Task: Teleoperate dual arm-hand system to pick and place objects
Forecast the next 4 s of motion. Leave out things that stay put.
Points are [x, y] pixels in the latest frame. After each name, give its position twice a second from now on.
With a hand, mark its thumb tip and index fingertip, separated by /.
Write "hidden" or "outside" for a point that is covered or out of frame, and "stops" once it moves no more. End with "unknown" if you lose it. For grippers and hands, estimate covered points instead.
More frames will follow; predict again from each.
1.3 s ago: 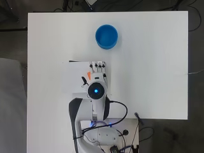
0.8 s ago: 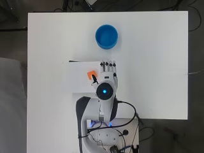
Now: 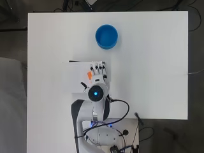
orange cube: [92, 75] [92, 75] [92, 75] [92, 76] [98, 53] [102, 35] hidden hidden [112, 38]
white five-fingered robot hand: [81, 83]/[91, 65] [82, 82]/[92, 66] [83, 81]/[92, 66] [87, 79]/[93, 69] [92, 55]/[98, 45] [97, 36]/[103, 27] [103, 40]/[108, 33] [101, 41]/[108, 34] [91, 43]/[102, 29]

